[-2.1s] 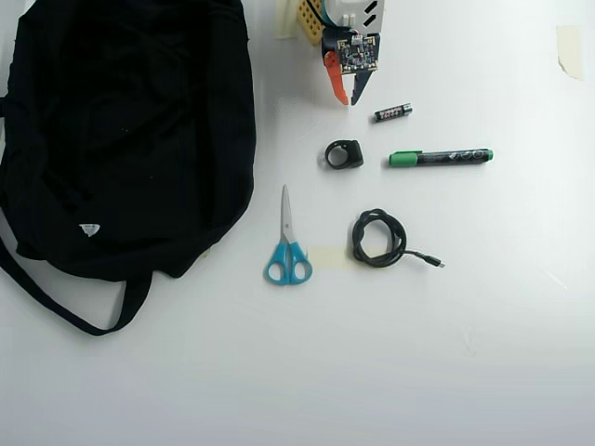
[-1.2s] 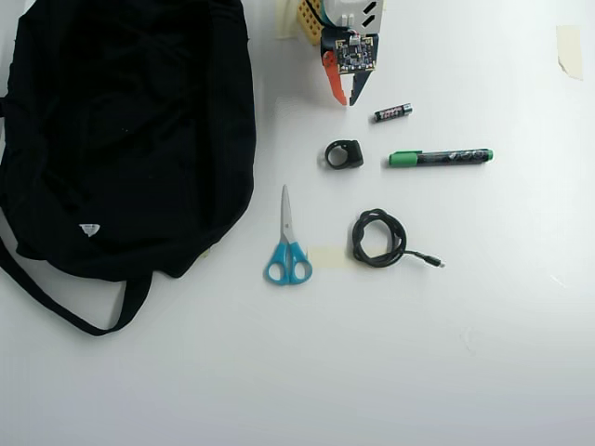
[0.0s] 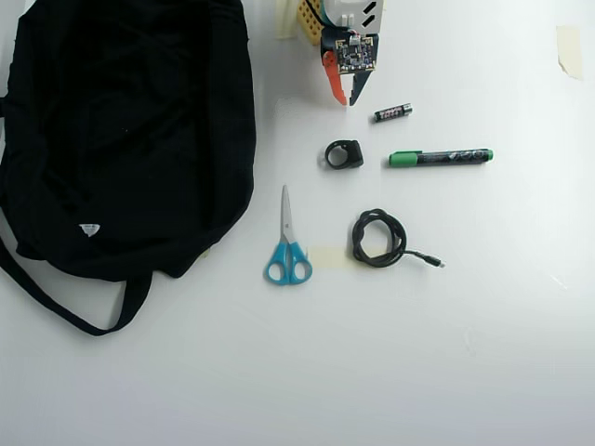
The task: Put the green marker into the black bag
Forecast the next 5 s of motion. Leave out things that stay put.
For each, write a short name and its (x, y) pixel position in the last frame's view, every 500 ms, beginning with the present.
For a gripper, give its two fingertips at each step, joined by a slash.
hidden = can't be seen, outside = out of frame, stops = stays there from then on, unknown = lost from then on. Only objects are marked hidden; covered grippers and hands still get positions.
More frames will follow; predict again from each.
gripper: (352, 103)/(352, 103) (352, 103)/(352, 103) (352, 103)/(352, 103) (352, 103)/(352, 103) (352, 103)/(352, 103) (352, 103)/(352, 103) (354, 111)/(354, 111) (360, 109)/(360, 109) (385, 110)/(385, 110) (401, 115)/(401, 115) (413, 126)/(413, 126)

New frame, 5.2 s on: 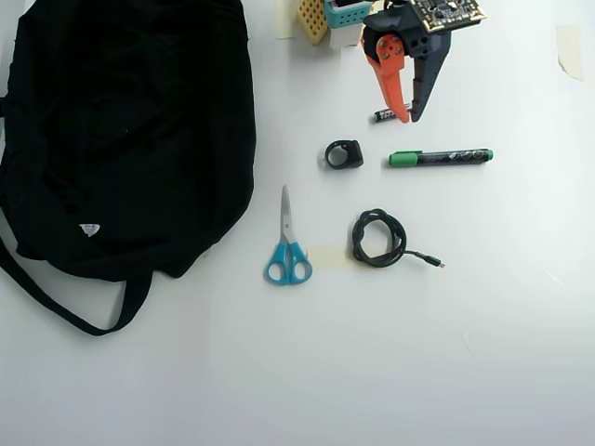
gripper: (418, 131)/(418, 131) (420, 135)/(420, 135) (453, 122)/(453, 122) (450, 113)/(450, 113) (449, 116)/(449, 116) (455, 127)/(455, 127) (450, 139)/(450, 139) (452, 139)/(457, 152) (450, 146)/(460, 171) (463, 140)/(474, 168) (458, 148)/(468, 175)

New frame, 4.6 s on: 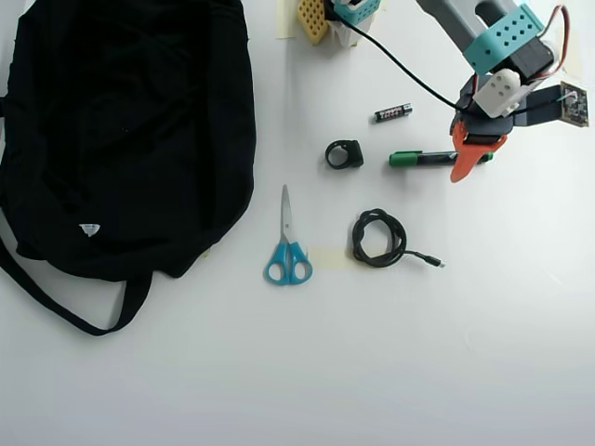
green marker: (441, 158) (441, 158) (441, 158) (441, 158) (441, 158) (442, 149) (445, 148) (460, 144) (472, 135) (462, 108) (412, 70)
gripper: (462, 142)/(473, 170) (458, 148)/(468, 175) (449, 148)/(458, 175) (446, 147)/(455, 173) (446, 147)/(452, 165) (446, 146)/(448, 152) (449, 148)/(450, 153) (464, 145)/(465, 151) (488, 141)/(491, 146) (471, 123)/(472, 129) (430, 82)/(429, 87)

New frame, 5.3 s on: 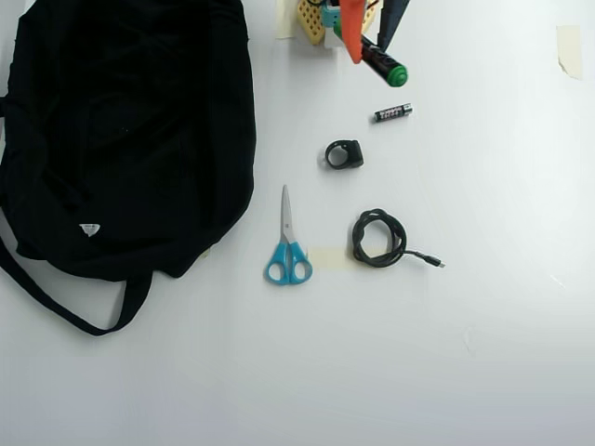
green marker: (370, 53) (278, 83) (180, 48) (130, 71) (123, 95) stops
gripper: (377, 78)/(372, 81) (286, 104)/(280, 105) (187, 81)/(180, 77) (116, 81)/(108, 75) (190, 129)/(190, 129) (343, 115)/(343, 115) (358, 114)/(358, 114) (363, 115)/(363, 115) (365, 118)/(365, 118) (358, 108)/(358, 108) (357, 106)/(357, 106)

